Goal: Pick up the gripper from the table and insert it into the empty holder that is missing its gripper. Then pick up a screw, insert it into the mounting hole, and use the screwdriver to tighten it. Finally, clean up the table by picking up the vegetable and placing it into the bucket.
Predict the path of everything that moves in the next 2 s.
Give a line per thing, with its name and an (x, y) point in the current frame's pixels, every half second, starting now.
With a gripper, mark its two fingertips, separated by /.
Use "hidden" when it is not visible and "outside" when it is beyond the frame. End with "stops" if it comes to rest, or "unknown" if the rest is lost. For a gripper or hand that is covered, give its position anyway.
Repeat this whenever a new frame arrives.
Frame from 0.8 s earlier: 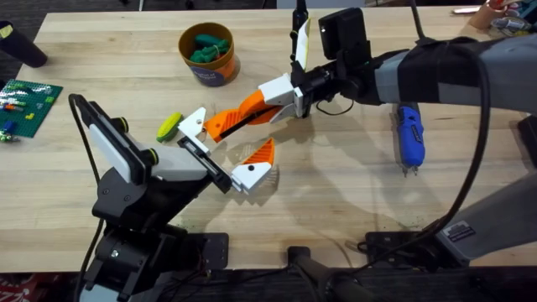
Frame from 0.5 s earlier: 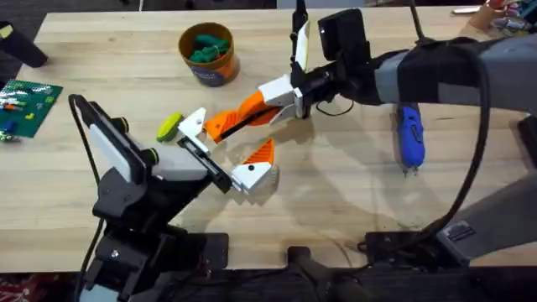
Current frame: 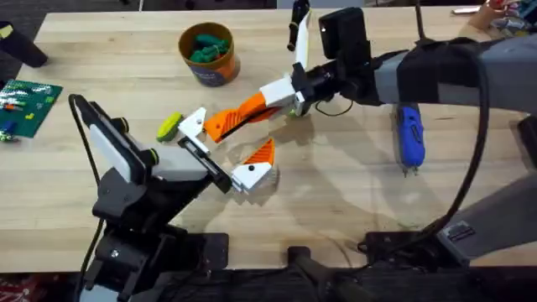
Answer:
right gripper: (220, 135)/(223, 139) (213, 136)/(216, 140) (210, 136)/(213, 140) stops

